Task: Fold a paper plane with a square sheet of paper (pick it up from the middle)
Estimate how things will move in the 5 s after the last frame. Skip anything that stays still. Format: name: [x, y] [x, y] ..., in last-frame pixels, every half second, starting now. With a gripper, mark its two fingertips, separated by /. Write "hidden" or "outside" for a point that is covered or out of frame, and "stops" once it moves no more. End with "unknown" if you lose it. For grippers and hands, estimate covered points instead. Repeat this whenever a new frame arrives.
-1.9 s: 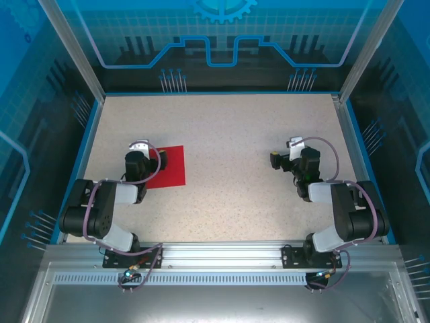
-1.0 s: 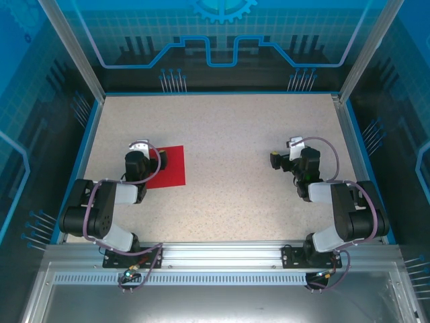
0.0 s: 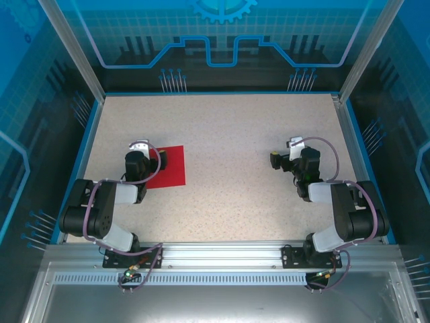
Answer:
red square paper sheet: [161, 168] [161, 168] [161, 168] [161, 168] [175, 170] [186, 172] [196, 174] [205, 176] [207, 176] [221, 178] [221, 178]
robot's left gripper: [138, 153]/[160, 152] [132, 146]/[155, 142] [157, 152]/[175, 143] [169, 166]/[187, 156] [184, 173]/[201, 163] [218, 182]/[236, 174] [181, 169]/[200, 159] [163, 181]/[182, 171] [161, 182]/[180, 173] [163, 185]/[183, 177] [165, 182]/[184, 174]
robot's right gripper: [275, 152]/[297, 148] [279, 142]/[302, 139] [261, 156]/[280, 159] [243, 166]/[261, 167] [246, 175]/[264, 177] [252, 178]/[271, 183] [229, 182]/[248, 185] [200, 177]/[217, 179] [201, 181]/[218, 182] [221, 184]/[238, 184] [216, 176]/[233, 177]

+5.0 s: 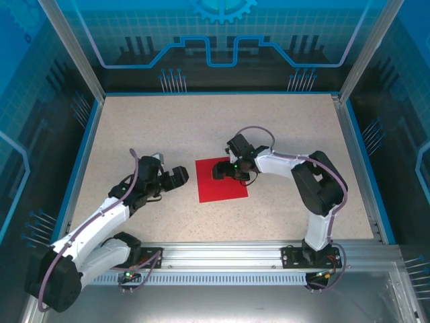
robot's left gripper: [165, 181]/[184, 174] [165, 179]/[185, 170] [163, 174]/[182, 164] [164, 178]/[183, 168] stops

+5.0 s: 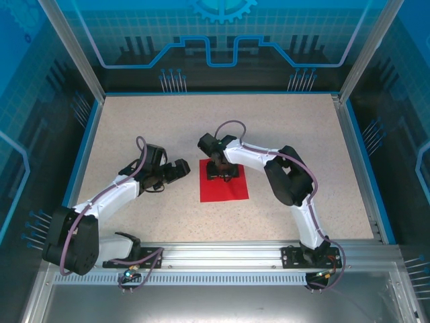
red square paper sheet: [223, 180] [223, 180] [223, 180] [223, 180] [223, 180] [226, 178] [221, 172] [224, 176] [230, 178] [233, 179] [235, 180]
robot's left gripper: [167, 179]/[186, 169] [167, 179]/[186, 170] [167, 180]/[186, 170] [167, 180]/[186, 171] [167, 181]/[186, 172] [167, 181]/[186, 172] [168, 179]/[187, 170] [175, 177]/[193, 168] [192, 178]/[210, 170] [210, 178]/[221, 172] [231, 178]/[234, 175]
robot's right gripper: [214, 178]/[231, 176] [217, 179]/[229, 178] [218, 174]/[227, 174] [211, 176]/[234, 173] [211, 181]/[229, 178] [218, 179]/[227, 178] [219, 171]/[226, 171] [225, 172]/[231, 176] [232, 175]/[241, 180] [237, 178]/[248, 184] [239, 179]/[249, 185]

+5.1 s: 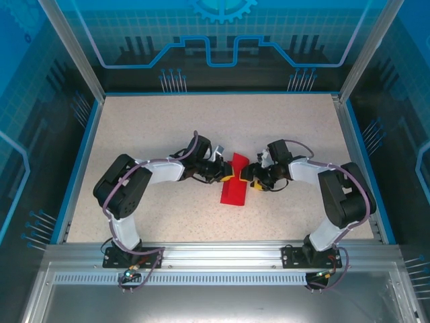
red square paper sheet: [235, 180] [237, 179] [234, 179] [231, 179] [227, 179] [225, 181] [225, 183] stops
robot's left gripper: [233, 176]/[234, 175] [240, 173]/[240, 173] [226, 166]/[226, 166] [209, 145]/[209, 145] [229, 169]/[229, 169] [222, 176]/[222, 176] [221, 178]/[221, 178] [220, 178]/[222, 178] [203, 176]/[211, 174] [196, 178]/[204, 175] [196, 177]/[204, 174]
robot's right gripper: [240, 179]/[251, 185] [250, 172]/[261, 181] [250, 174]/[263, 183] [250, 172]/[264, 180] [248, 172]/[261, 180] [232, 180]/[246, 187] [228, 182]/[242, 188] [228, 182]/[240, 187] [229, 183]/[241, 188] [226, 184]/[241, 188] [224, 184]/[241, 188]

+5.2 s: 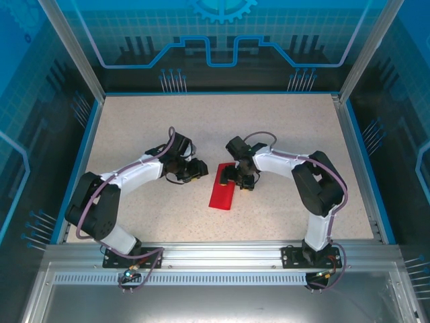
robot's left gripper: [199, 177]/[206, 174] [205, 179]/[210, 176] [206, 180]/[211, 177] [207, 181]/[211, 179] [214, 183]/[214, 183] [217, 184]/[217, 184] stops
robot's right gripper: [224, 184]/[241, 188] [225, 185]/[241, 188] [225, 185]/[241, 188] [226, 186]/[242, 189] [226, 186]/[242, 189] [226, 186]/[242, 189] [226, 186]/[242, 189] [233, 176]/[243, 180] [227, 181]/[228, 181] [229, 187]/[230, 188] [231, 191]/[232, 191]

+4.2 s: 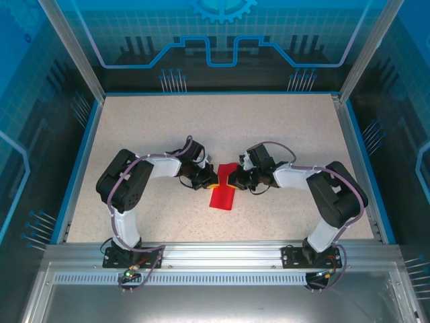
robot's right gripper: [227, 183]/[228, 184] [230, 189]/[231, 190] [231, 190]/[232, 191] [229, 191]/[230, 191] [230, 195]/[232, 196] [230, 200]/[231, 200] [228, 197]/[229, 198] [228, 203]/[229, 203] [226, 206]/[228, 207] stops

